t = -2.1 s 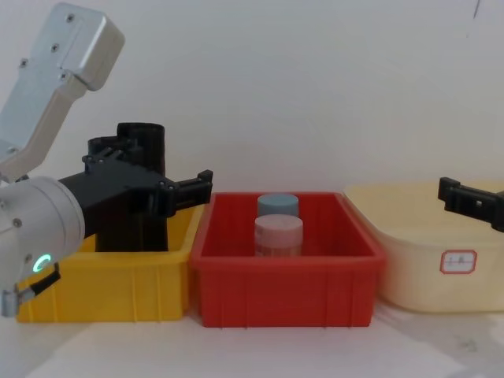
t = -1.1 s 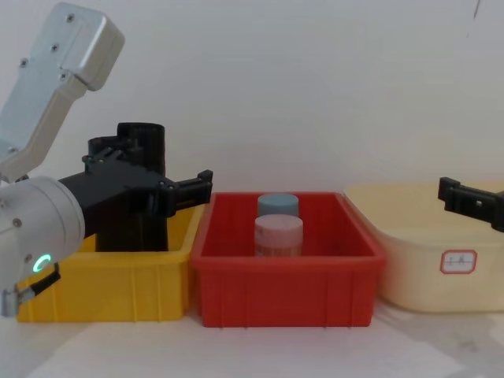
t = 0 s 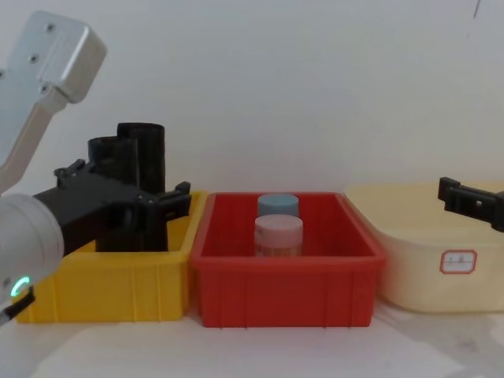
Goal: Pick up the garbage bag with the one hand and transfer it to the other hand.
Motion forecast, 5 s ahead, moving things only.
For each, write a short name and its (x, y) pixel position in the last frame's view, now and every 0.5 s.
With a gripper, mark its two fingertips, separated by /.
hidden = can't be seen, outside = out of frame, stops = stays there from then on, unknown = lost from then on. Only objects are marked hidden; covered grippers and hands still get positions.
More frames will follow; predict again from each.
black garbage bag roll: (118, 214) (118, 214) (118, 214) (118, 214) (118, 214) (118, 214) (119, 214) (129, 202) (165, 145) (200, 88) (269, 64)
robot's left gripper: (118, 163)/(187, 189) (67, 175)/(143, 199) (35, 177)/(114, 192) (39, 172)/(113, 182) (57, 164)/(127, 173) (73, 160)/(139, 169) (96, 158)/(150, 166) (117, 157)/(148, 161) (141, 103)/(167, 107) (188, 18)/(214, 21) outside

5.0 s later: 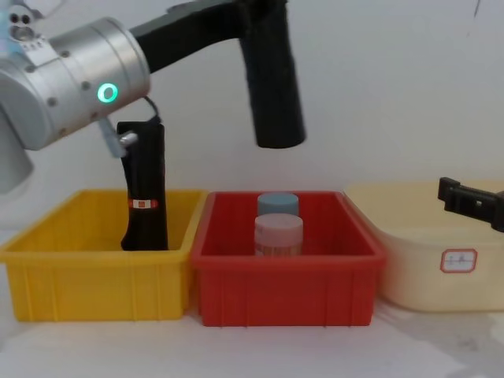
black garbage bag roll: (269, 64) (326, 78) (346, 89) (354, 93) stops
robot's left gripper: outside (313, 10)/(337, 5) (332, 27)/(355, 21) (341, 32)/(364, 26) (343, 34)/(366, 28) stops
robot's right gripper: (441, 186)/outside (437, 185)/outside (432, 173)/(502, 159) (430, 172)/(500, 154) (413, 171)/(479, 141) (397, 161)/(460, 131) (371, 159)/(434, 129) (335, 147)/(399, 118) (328, 139)/(394, 110) (332, 134)/(399, 106) (334, 133)/(397, 108)

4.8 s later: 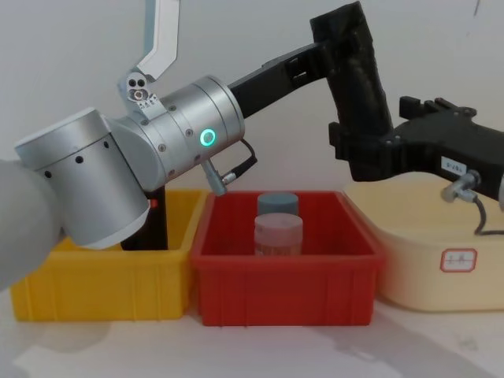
black garbage bag roll: (356, 94) (356, 94) (361, 92) (360, 93) (356, 94) (352, 96) (347, 96) (348, 95) (360, 93) (432, 175) hidden
robot's left gripper: (344, 35)/(367, 29) (344, 35)/(367, 29) (344, 35)/(367, 29) (344, 35)/(367, 29) (344, 35)/(367, 28) (344, 35)/(367, 28) (344, 35)/(367, 29) (336, 37)/(379, 25) (330, 39)/(384, 24) stops
robot's right gripper: (331, 131)/(398, 104) (341, 135)/(399, 111) (345, 137)/(402, 114) (343, 133)/(398, 110) (346, 121)/(378, 107) (339, 118)/(369, 105) (335, 115)/(365, 102) (337, 112)/(367, 100) (347, 108)/(378, 97) (379, 102)/(410, 93) (433, 100)/(465, 92)

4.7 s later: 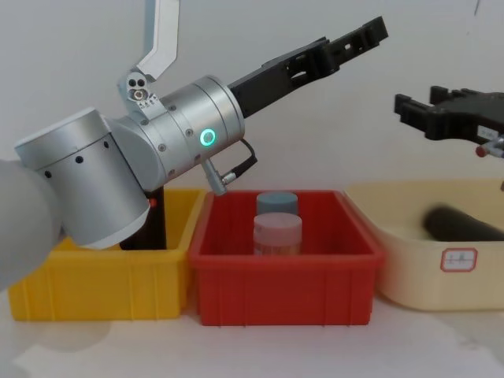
robot's left gripper: (330, 39)/(384, 24) (329, 39)/(384, 24) (323, 40)/(379, 26) (283, 53)/(342, 46) (219, 71)/(283, 72) (139, 92)/(210, 98) (54, 106)/(137, 116) (18, 109)/(106, 121) (7, 109)/(97, 121) (4, 109)/(94, 122) (3, 109)/(93, 122)
robot's right gripper: (398, 100)/(428, 91) (455, 101)/(487, 94) (469, 115)/(501, 107) (433, 138)/(464, 128) (359, 148)/(412, 125) (287, 164)/(340, 137) (254, 177)/(307, 151) (269, 183)/(321, 162) (266, 222)/(315, 198) (256, 245)/(303, 221) (252, 244)/(298, 222)

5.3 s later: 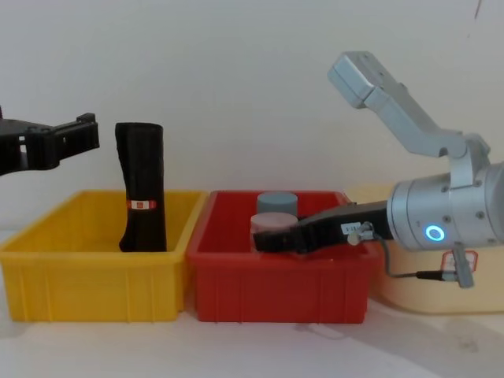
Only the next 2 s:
pink-lidded toothpick jar: (274, 250) (277, 237) (304, 197) (366, 154) (431, 192)
robot's right gripper: (256, 242)/(293, 225) (261, 234)/(292, 221) (285, 180)/(316, 173) (351, 129)/(384, 124) (426, 135)/(469, 126)

